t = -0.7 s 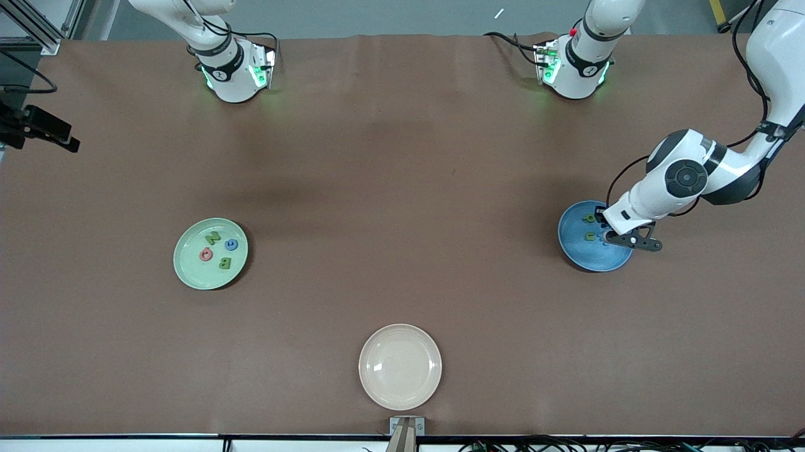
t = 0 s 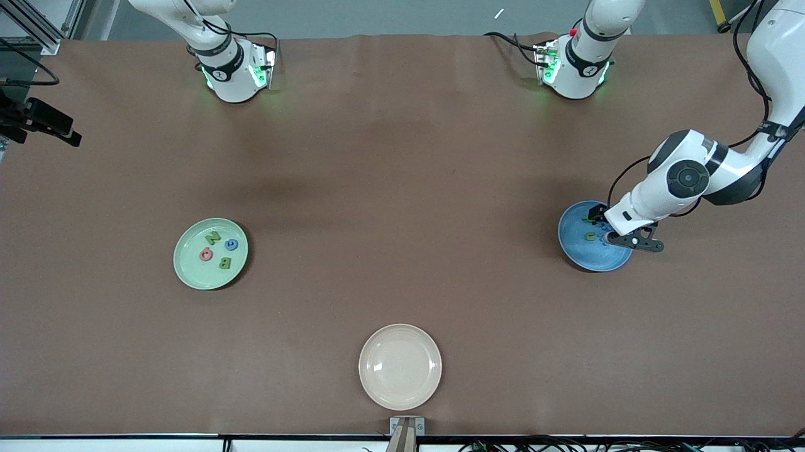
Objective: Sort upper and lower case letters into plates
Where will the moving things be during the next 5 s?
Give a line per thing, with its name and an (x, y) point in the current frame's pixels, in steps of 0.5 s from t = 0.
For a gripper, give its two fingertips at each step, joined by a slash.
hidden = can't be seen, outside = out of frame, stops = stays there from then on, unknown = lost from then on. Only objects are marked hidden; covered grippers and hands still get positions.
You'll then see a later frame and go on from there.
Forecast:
robot's left gripper: (596, 223)/(629, 229) (599, 230)/(632, 235) (564, 233)/(598, 237) (541, 233)/(576, 234) (562, 243)/(598, 243) (616, 240)/(655, 242) (668, 205)/(712, 207) (693, 182)/(742, 185) (707, 174)/(758, 177) (701, 173)/(752, 177) (716, 170)/(774, 174)

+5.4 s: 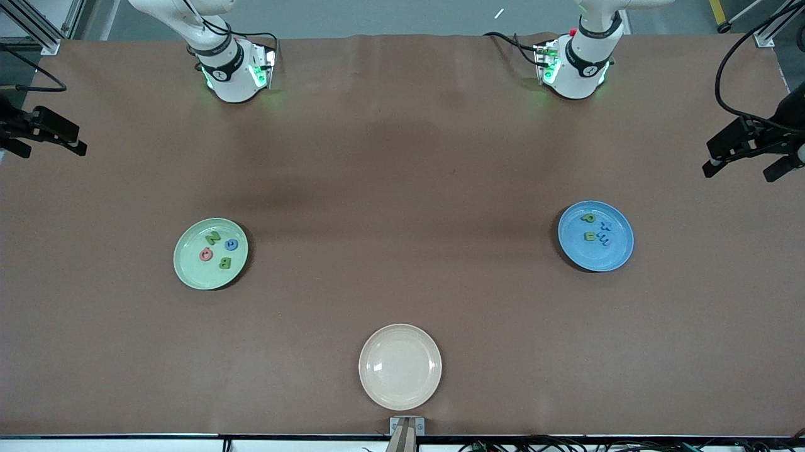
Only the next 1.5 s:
robot's left gripper: (706, 175)/(762, 179) (695, 178)/(750, 182) stops

